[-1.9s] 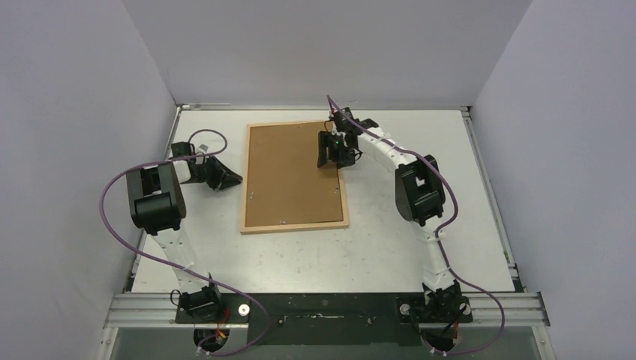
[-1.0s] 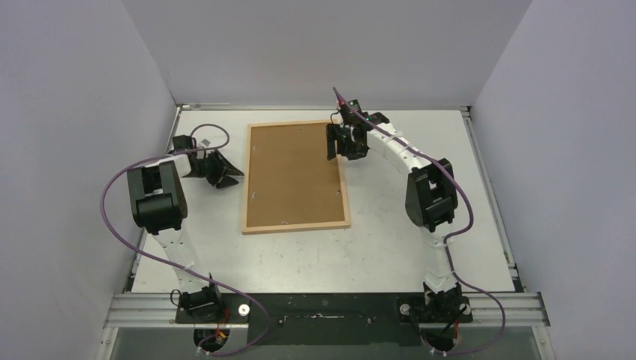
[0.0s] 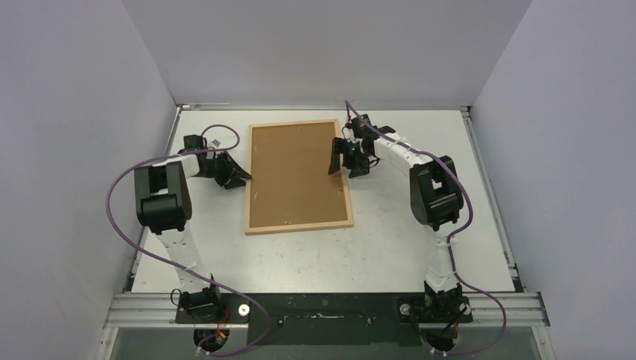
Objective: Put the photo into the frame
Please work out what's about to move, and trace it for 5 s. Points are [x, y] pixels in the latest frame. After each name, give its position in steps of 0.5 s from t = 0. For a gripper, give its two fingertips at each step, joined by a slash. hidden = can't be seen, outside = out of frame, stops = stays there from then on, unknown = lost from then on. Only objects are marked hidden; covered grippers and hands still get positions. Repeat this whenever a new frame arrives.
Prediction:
robot's left gripper: [247, 182]/[251, 177] [252, 187]/[256, 182] [246, 192]/[257, 182] [252, 192]/[260, 186] stops
robot's right gripper: [330, 173]/[350, 176] [333, 184]/[352, 187] [339, 181]/[361, 182] [340, 190]/[361, 190] [345, 192]/[360, 191] [345, 194]/[360, 193] stops

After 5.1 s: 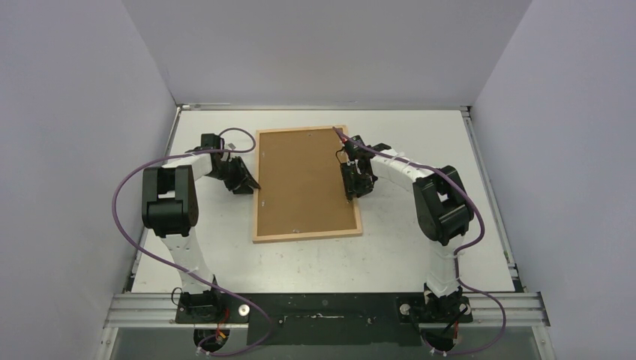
robot's left gripper: [255, 191]/[259, 187] [256, 190]/[260, 186] [256, 190]/[262, 185] [250, 193]/[265, 181] [257, 219]/[270, 209] [260, 220]/[273, 211] stops

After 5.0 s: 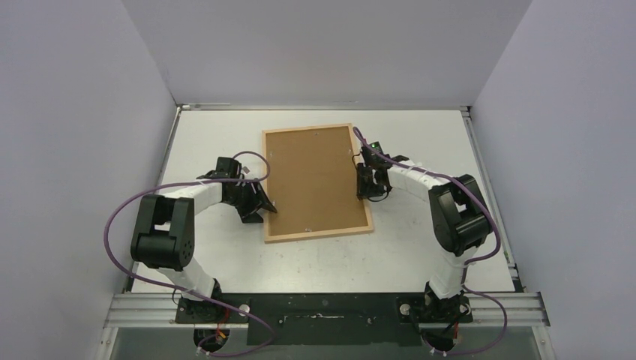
robot's right gripper: [358, 196]/[366, 196] [360, 195]/[366, 195] [356, 188]/[377, 187] [344, 185]/[354, 183] [320, 216]/[325, 215] [318, 225]/[325, 222] [314, 227]/[320, 225] [313, 228]/[319, 226] [312, 229]/[318, 228] [313, 216]/[321, 214] [314, 212]/[322, 210]

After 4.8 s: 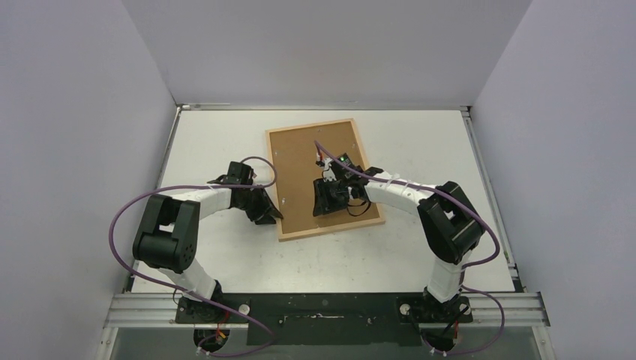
robot's left gripper: [276, 221]/[282, 217] [259, 205]/[271, 195] [265, 186]/[273, 179] [270, 186]/[275, 181] [271, 187]/[275, 183] [272, 187]/[275, 183] [272, 187]/[276, 183] [272, 188]/[275, 184] [272, 188]/[275, 184] [271, 189]/[276, 182] [264, 178]/[271, 169]
robot's right gripper: [314, 214]/[322, 212] [308, 201]/[316, 200] [289, 197]/[296, 197] [281, 201]/[288, 201] [279, 199]/[286, 198] [275, 199]/[281, 199] [275, 201]/[280, 200] [273, 203]/[278, 202] [274, 204]/[278, 202] [277, 182]/[284, 183] [305, 154]/[314, 156]

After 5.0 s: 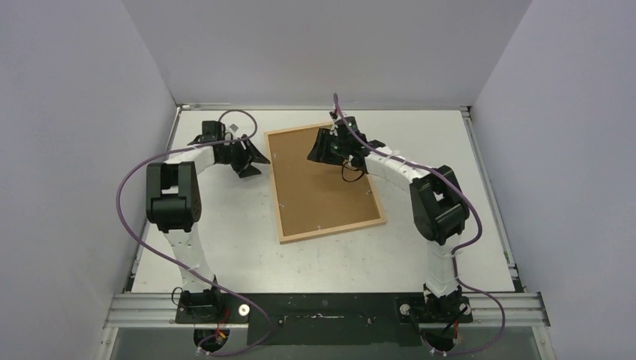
wooden picture frame with brown backing: [321, 179] [321, 179] [321, 179] [321, 189] [321, 206] stops
robot's left gripper: [261, 171]/[269, 162] [254, 153]/[263, 145] [269, 169]/[276, 161] [270, 177]/[277, 170] [267, 189]/[277, 182] [275, 175]/[280, 172] [280, 187]/[285, 184] [279, 188]/[283, 185] [276, 188]/[282, 184] [265, 191]/[275, 187] [269, 193]/[274, 192]
robot's right gripper: [310, 157]/[320, 159] [362, 144]/[383, 148] [353, 162]/[373, 164] [353, 178]/[368, 179] [353, 182]/[374, 182] [345, 161]/[357, 161] [346, 167]/[356, 167] stops

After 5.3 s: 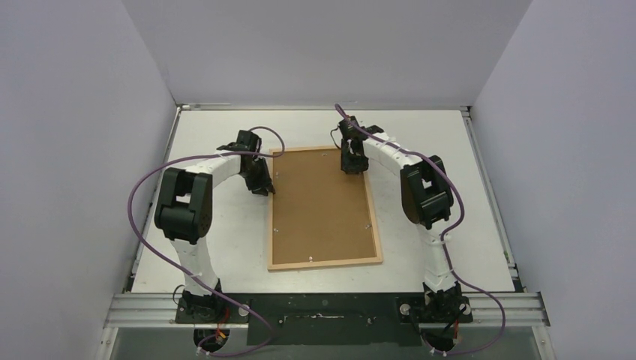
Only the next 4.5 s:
wooden picture frame with brown backing: [321, 207] [323, 206] [326, 204] [329, 201] stops
robot's right gripper: [348, 171]/[358, 171] [352, 171]/[361, 172] [356, 171]/[366, 172] [351, 167]/[362, 167] [346, 155]/[357, 155] [350, 159]/[360, 160] [351, 162]/[361, 162] [353, 162]/[362, 163] stops

